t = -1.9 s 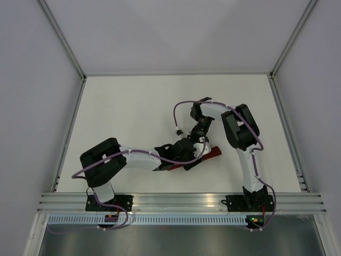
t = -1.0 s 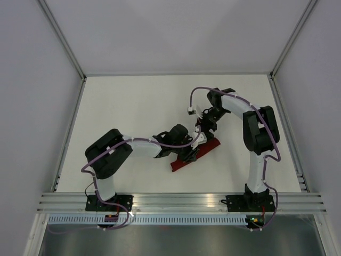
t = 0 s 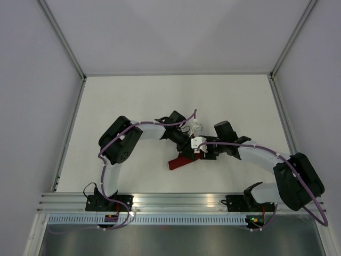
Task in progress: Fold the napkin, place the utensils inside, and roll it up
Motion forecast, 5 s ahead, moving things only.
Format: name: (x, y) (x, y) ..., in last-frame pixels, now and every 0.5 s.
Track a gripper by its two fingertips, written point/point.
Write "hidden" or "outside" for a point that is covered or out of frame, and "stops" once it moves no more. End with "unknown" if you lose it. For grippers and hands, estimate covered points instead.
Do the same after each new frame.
robot's left gripper: (194, 158)/(195, 160) (193, 146)/(195, 150) (173, 132)/(178, 137) (186, 148)/(191, 156) (188, 149)/(192, 158) (190, 153)/(191, 156) (190, 152)/(191, 154) (194, 153)/(195, 154) (193, 155)/(194, 157) (192, 150)/(195, 154) (177, 132)/(183, 137)
robot's right gripper: (202, 155)/(201, 145) (202, 155)/(201, 150) (200, 154)/(198, 150) (199, 153)/(198, 150) (199, 153)/(198, 150) (199, 155)/(198, 149) (203, 141)/(204, 131) (208, 153)/(210, 138) (202, 156)/(202, 144) (203, 155)/(202, 151) (201, 153)/(200, 150)

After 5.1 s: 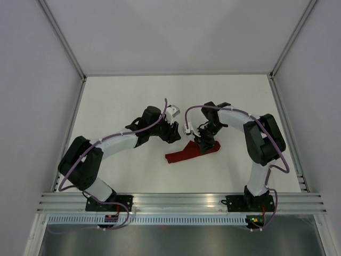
dark red rolled napkin: (192, 151) (192, 150) (193, 151) (194, 150) (197, 148) (204, 144) (209, 142) (212, 140) (213, 141) (214, 139) (214, 132)
robot's left gripper: (175, 132)/(181, 137) (182, 146)/(188, 154) (190, 146)/(194, 156) (193, 148)/(195, 156) (194, 147)/(197, 154) (207, 142)/(213, 146) (211, 139)/(218, 140) (212, 139)/(219, 138) (212, 139)/(219, 137) (212, 139)/(219, 138) (203, 142)/(211, 142)
robot's right gripper: (201, 153)/(200, 150) (200, 151)/(200, 149) (200, 151)/(200, 149) (200, 152)/(199, 147) (200, 130)/(204, 122) (211, 118)/(220, 113) (225, 117)/(236, 113) (222, 128)/(232, 126) (218, 133)/(227, 133) (217, 131)/(222, 130) (216, 123)/(221, 121)

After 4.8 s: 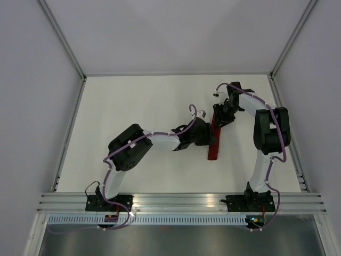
dark red rolled napkin: (214, 136) (214, 127) (213, 123) (212, 122) (212, 121) (215, 120) (216, 119) (216, 119) (216, 119) (215, 117) (213, 116)
robot's left gripper: (209, 141)/(216, 141) (196, 142)/(204, 142) (190, 140)/(198, 140) (187, 140)/(196, 140) (187, 140)/(195, 140) (186, 140)/(194, 140) (186, 138)/(194, 139) (187, 138)/(196, 139) (187, 138)/(196, 139) (187, 138)/(195, 138) (183, 137)/(192, 138)
robot's right gripper: (216, 127)/(221, 126) (214, 117)/(219, 115) (211, 113)/(216, 110) (207, 113)/(214, 108) (207, 113)/(215, 108) (205, 108)/(214, 102) (214, 104)/(224, 99) (216, 121)/(226, 118) (216, 125)/(221, 124) (219, 121)/(221, 120) (219, 118)/(221, 116)

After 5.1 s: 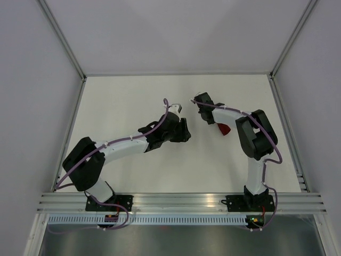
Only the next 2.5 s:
robot's left gripper: (182, 135)/(190, 135) (179, 133)/(187, 133) (179, 133)/(187, 133) (178, 132)/(187, 133) (177, 132)/(186, 133) (171, 125)/(181, 125)
robot's right gripper: (218, 118)/(220, 116) (211, 119)/(216, 114) (208, 122)/(213, 118) (205, 122)/(211, 117) (203, 117)/(209, 113) (234, 97)/(244, 94)

